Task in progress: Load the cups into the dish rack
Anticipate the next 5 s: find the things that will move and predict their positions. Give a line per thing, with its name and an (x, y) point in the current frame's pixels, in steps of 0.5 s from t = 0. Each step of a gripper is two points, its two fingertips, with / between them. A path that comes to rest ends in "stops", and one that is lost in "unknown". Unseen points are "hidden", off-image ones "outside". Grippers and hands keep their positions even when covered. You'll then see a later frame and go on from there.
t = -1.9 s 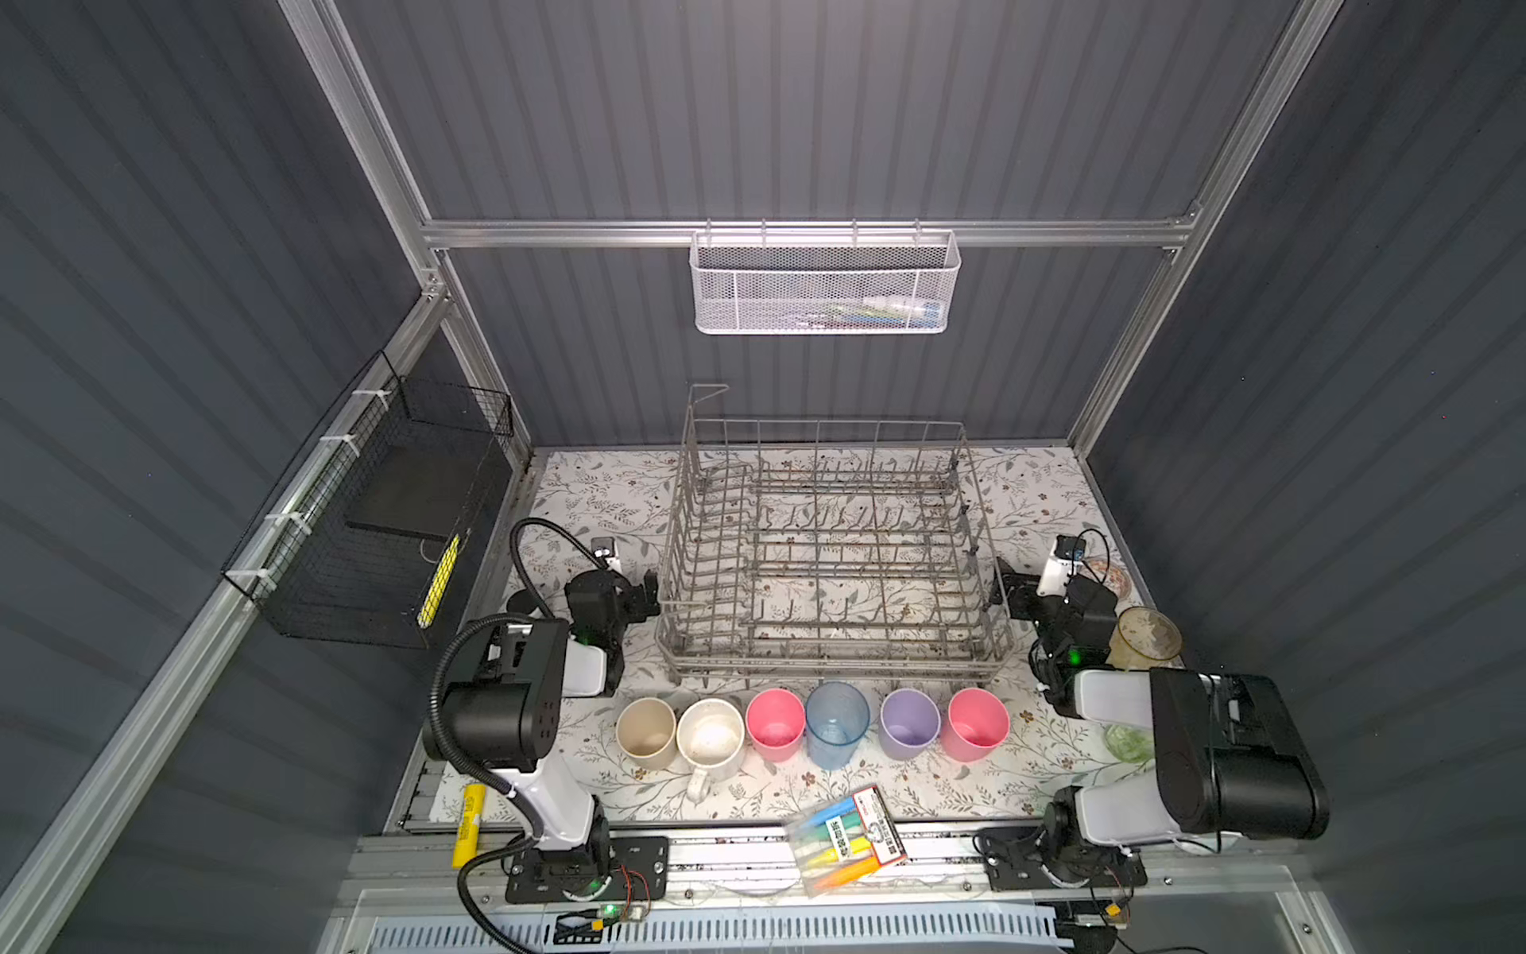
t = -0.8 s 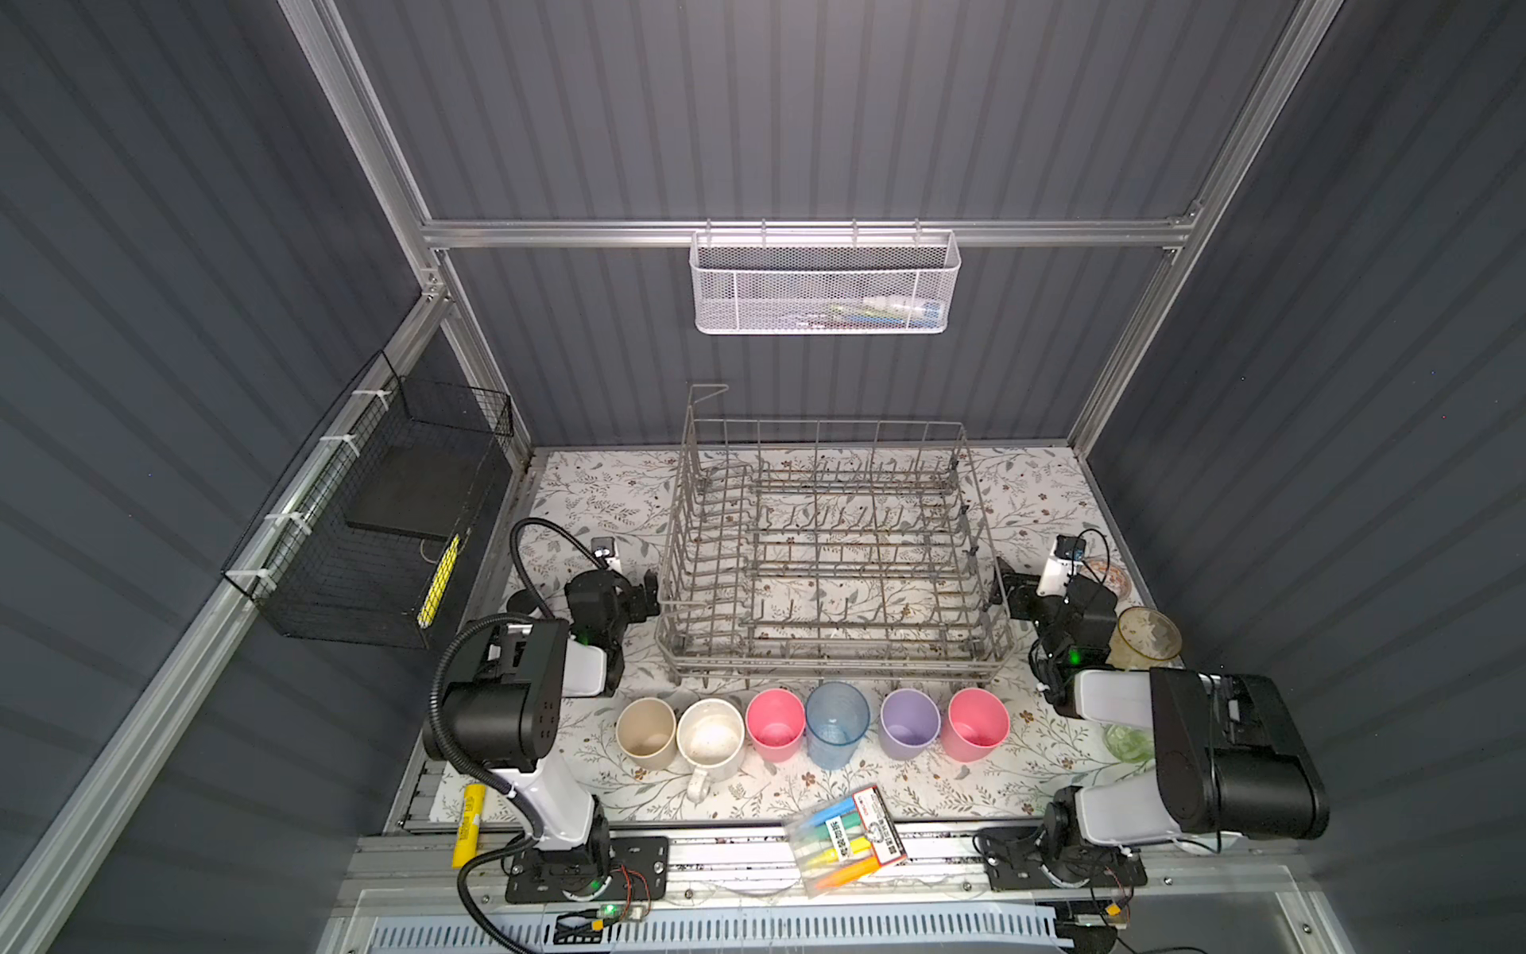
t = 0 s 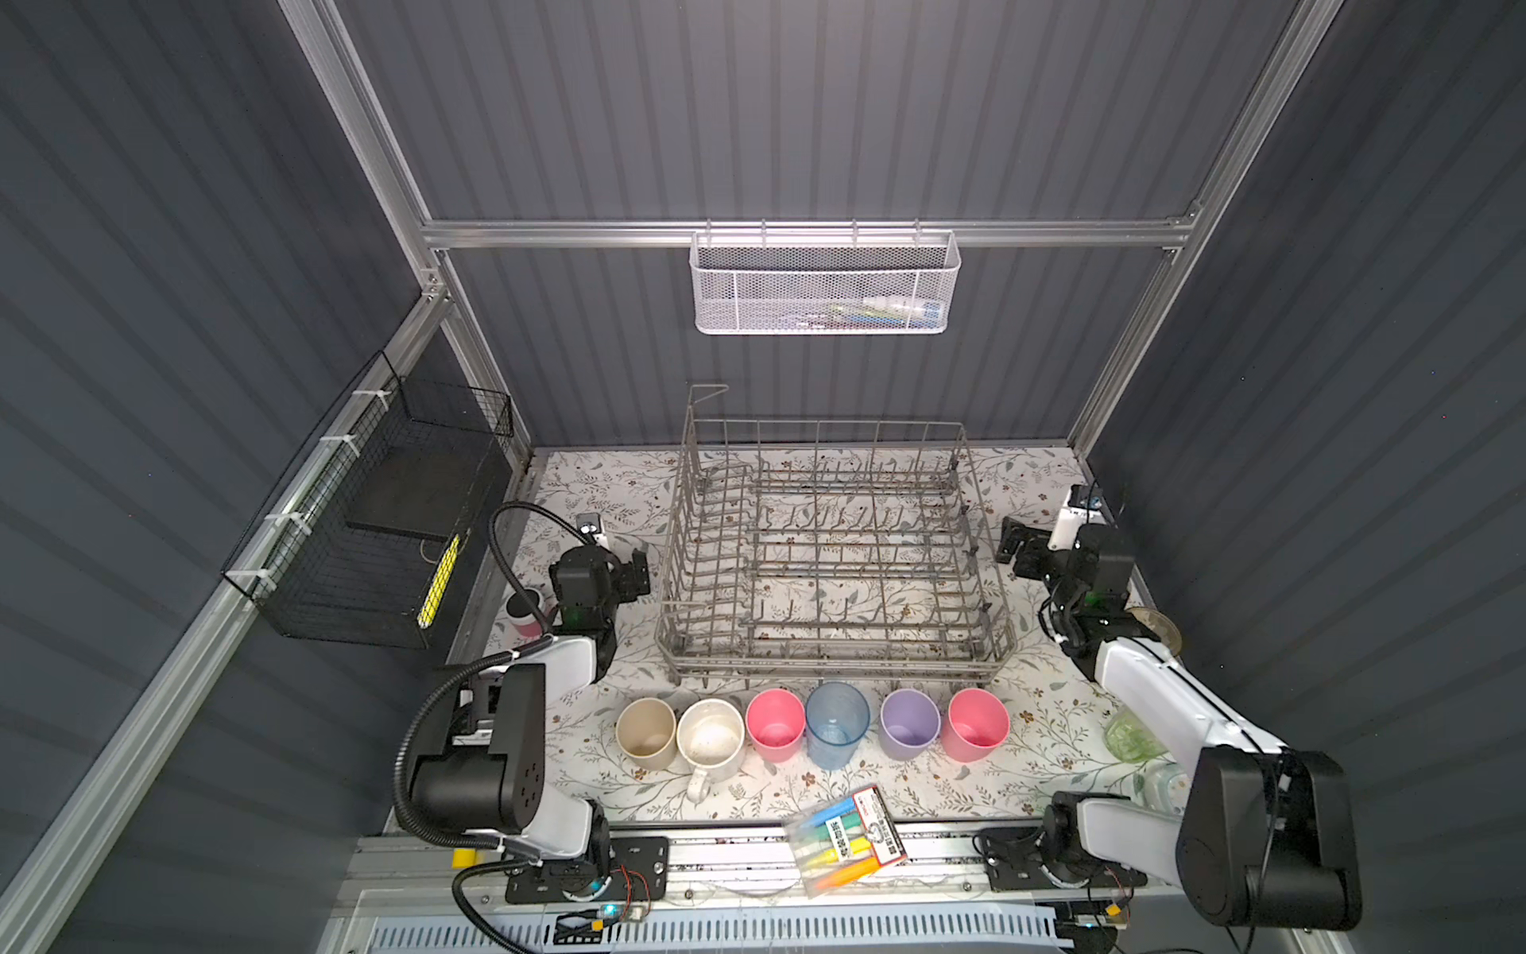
yellow translucent cup: (1133, 651) (1133, 651) (1133, 651) (1133, 651) (1133, 651) (1133, 651) (1131, 647) (1119, 581) (1031, 537) (925, 501) (856, 481)
robot's left gripper: (576, 555)/(634, 548) (574, 525)/(633, 514) (584, 519)/(642, 508) (587, 519)/(645, 509) (588, 519)/(645, 509) (588, 520)/(645, 510) (588, 523)/(645, 513) (592, 496)/(651, 488) (655, 462)/(707, 470) (745, 453)/(777, 476) (784, 468)/(795, 500)
robot's right gripper: (1011, 517)/(1071, 526) (1087, 495)/(1138, 519) (1096, 559)/(1126, 580) (1112, 576)/(1141, 596) (1109, 603)/(1134, 619) (1112, 612)/(1126, 620) (1119, 614)/(1122, 616) (1115, 553)/(1117, 555) (1054, 473)/(1056, 474) (910, 452)/(910, 452) (885, 482)/(885, 482)

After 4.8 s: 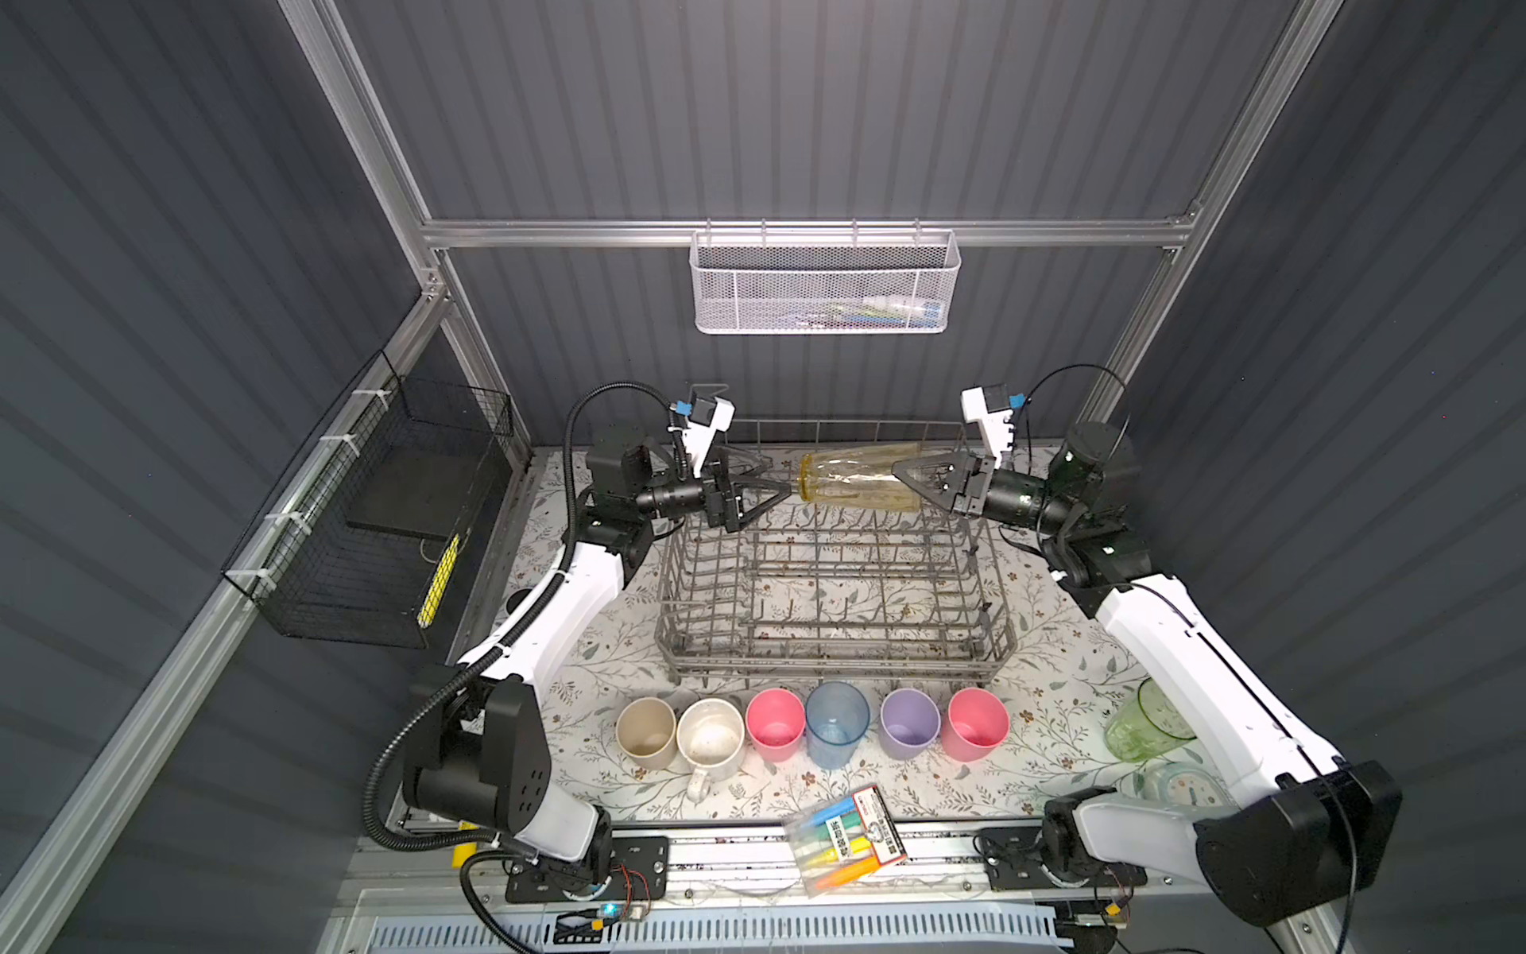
yellow translucent cup: (861, 479) (849, 484) (837, 489) (839, 493) (842, 498) (832, 463) (822, 475) (812, 487) (804, 497) (806, 503) (808, 509)
robot's left gripper: (771, 461)/(789, 490) (804, 479)/(809, 514) (816, 477)/(817, 510) (815, 473)/(816, 501) (817, 481)/(819, 508) (800, 446)/(819, 469) (780, 455)/(812, 471) (775, 462)/(808, 482) (781, 472)/(813, 494) stops
robot's right gripper: (890, 473)/(891, 473) (879, 484)/(879, 485) (869, 485)/(869, 485) (869, 483)/(868, 484) (896, 479)/(892, 482) (966, 471)/(982, 474) (1001, 503)/(1036, 510) (1001, 508)/(1037, 516) (998, 512)/(1033, 520) (995, 520)/(1030, 528) (992, 524)/(1027, 533)

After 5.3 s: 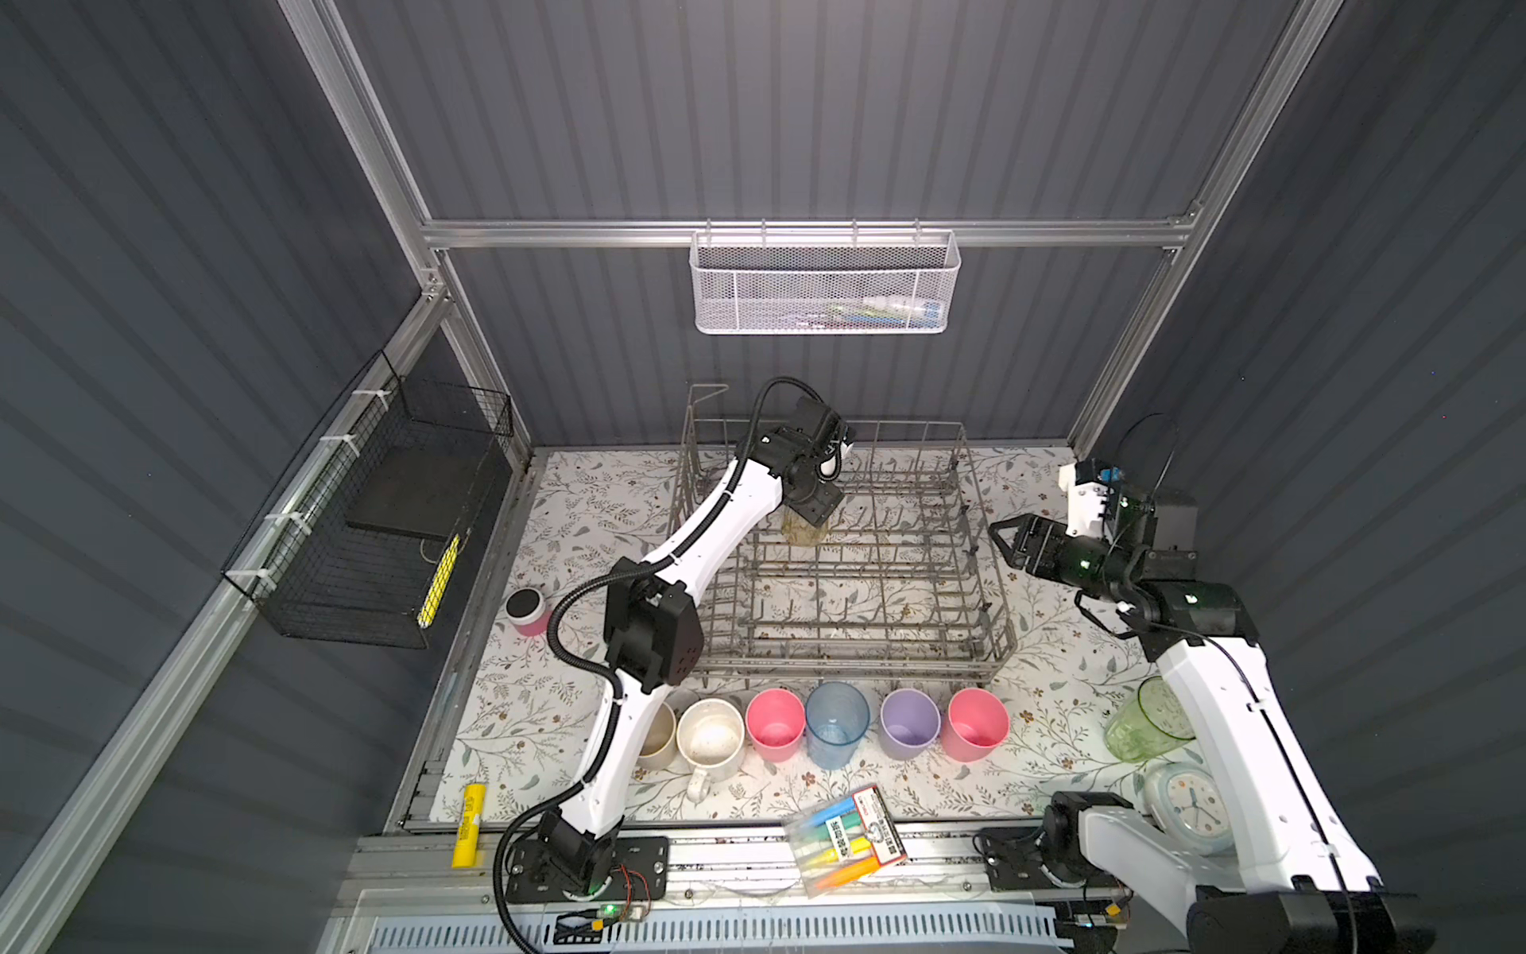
robot's left gripper: (793, 482)/(823, 505) (793, 484)/(823, 507) (779, 474)/(818, 502) (778, 447)/(823, 475) (789, 472)/(831, 499) (803, 476)/(844, 503) stops
robot's right gripper: (992, 526)/(1027, 535) (990, 528)/(1029, 538) (1014, 546)/(1068, 563) (1084, 601)/(1149, 639) (1126, 642)/(1184, 701) (1137, 668)/(1189, 730) (1130, 667)/(1181, 726) (1122, 667)/(1167, 717) (1117, 661)/(1159, 705) (1115, 665)/(1147, 697) (1120, 668)/(1134, 681)

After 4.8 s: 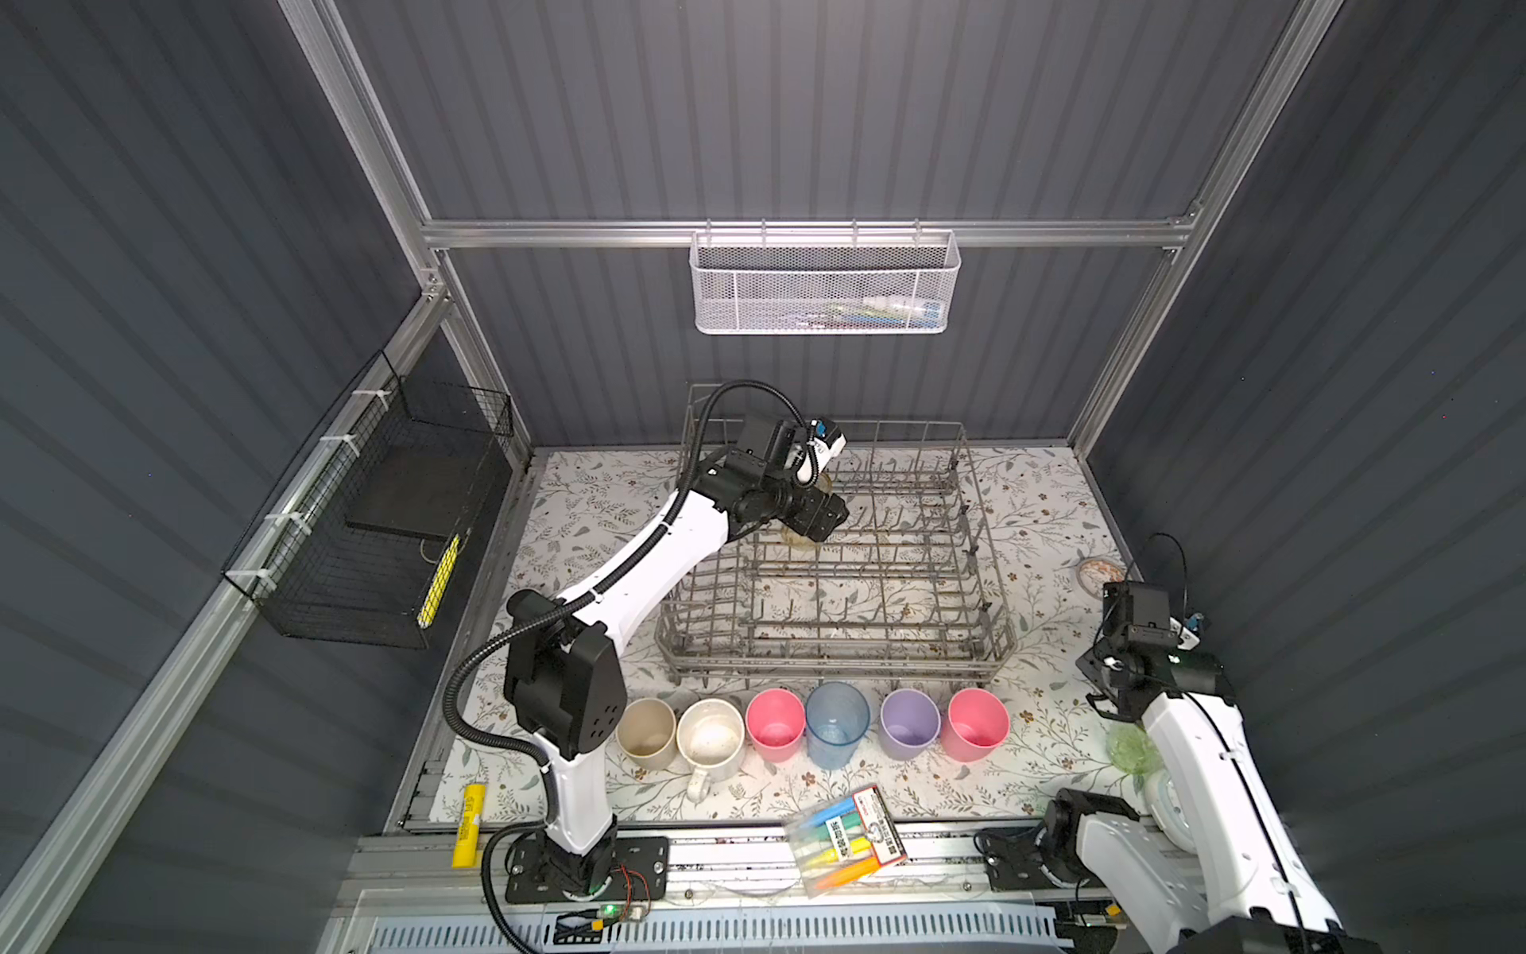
green translucent cup: (1149, 727) (1133, 707) (1118, 687) (1116, 660) (1099, 616) (1042, 562) (986, 526) (955, 517) (930, 512) (910, 509) (898, 507)
robot's left gripper: (806, 485)/(845, 512) (805, 485)/(845, 512) (805, 487)/(844, 514) (800, 480)/(841, 507) (802, 479)/(844, 506) (816, 475)/(855, 505) (851, 476)/(877, 518) (856, 472)/(871, 510) (867, 473)/(874, 510) (875, 477)/(877, 514) (875, 482)/(877, 517)
robot's right gripper: (1119, 666)/(1139, 686) (1120, 669)/(1126, 674) (1119, 655)/(1121, 656) (1126, 634)/(1127, 635) (1121, 587)/(1122, 588) (1075, 538)/(1076, 538) (1022, 513)/(1022, 514) (999, 512)/(999, 512) (968, 507)/(968, 507) (945, 503)/(945, 503) (941, 498)/(941, 499)

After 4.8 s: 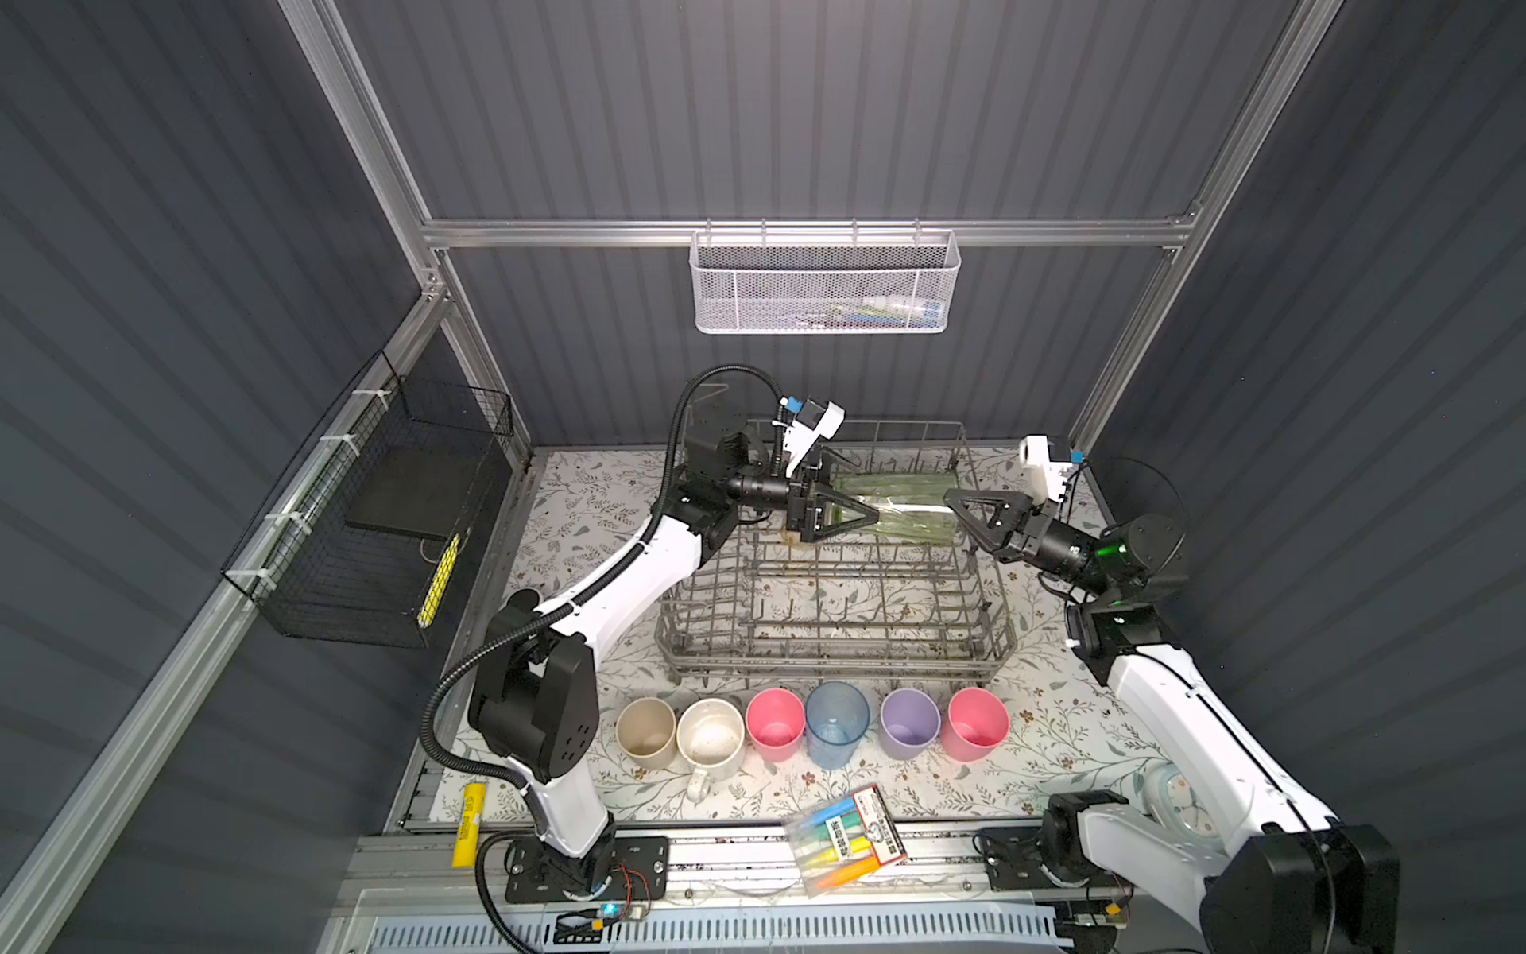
green translucent cup: (899, 508) (896, 505) (896, 505) (900, 509) (900, 489) (895, 468) (879, 477) (879, 491) (870, 494) (871, 501) (873, 508)
robot's left gripper: (876, 480)/(877, 516) (876, 485)/(877, 516) (875, 485)/(876, 510) (877, 488)/(876, 513) (874, 481)/(876, 505) (857, 443)/(878, 462) (852, 450)/(881, 471) (847, 463)/(874, 489) (845, 460)/(871, 487) (849, 472)/(874, 499) (853, 480)/(877, 508)
robot's right gripper: (942, 501)/(942, 502) (941, 498)/(940, 498) (940, 497)/(940, 497) (956, 493)/(954, 496) (998, 502)/(1002, 506) (1037, 527)/(1055, 535) (1043, 534)/(1064, 544) (1036, 538)/(1058, 549) (1033, 543)/(1054, 554) stops

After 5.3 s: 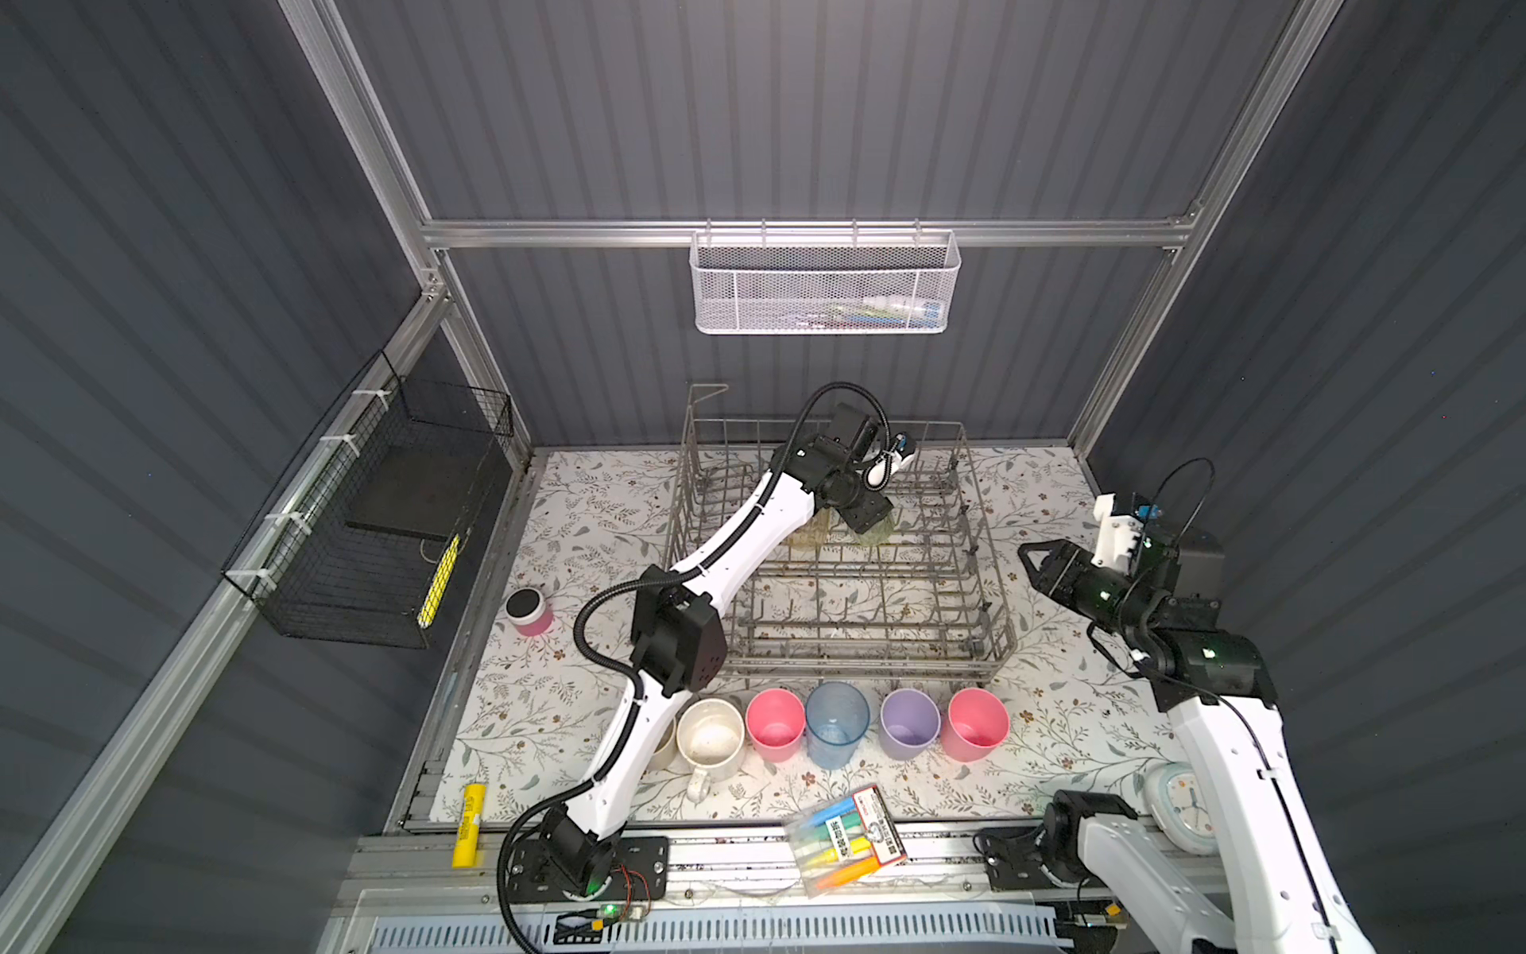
robot's left gripper: (856, 480)/(880, 509) (858, 475)/(884, 507) (861, 462)/(894, 499) (873, 464)/(906, 499) (873, 475)/(906, 510) (875, 439)/(914, 475) (857, 427)/(904, 469) (822, 440)/(875, 477) (795, 489)/(838, 527) (804, 612)/(831, 657) (824, 686)/(840, 738)
robot's right gripper: (1022, 546)/(1043, 556) (1019, 549)/(1041, 560) (1016, 551)/(1040, 563) (1014, 551)/(1037, 563) (1013, 552)/(1036, 564) (1010, 551)/(1033, 564) (959, 568)/(1004, 573) (898, 645)/(928, 622) (871, 655)/(904, 627) (953, 571)/(992, 573) (959, 579)/(996, 590)

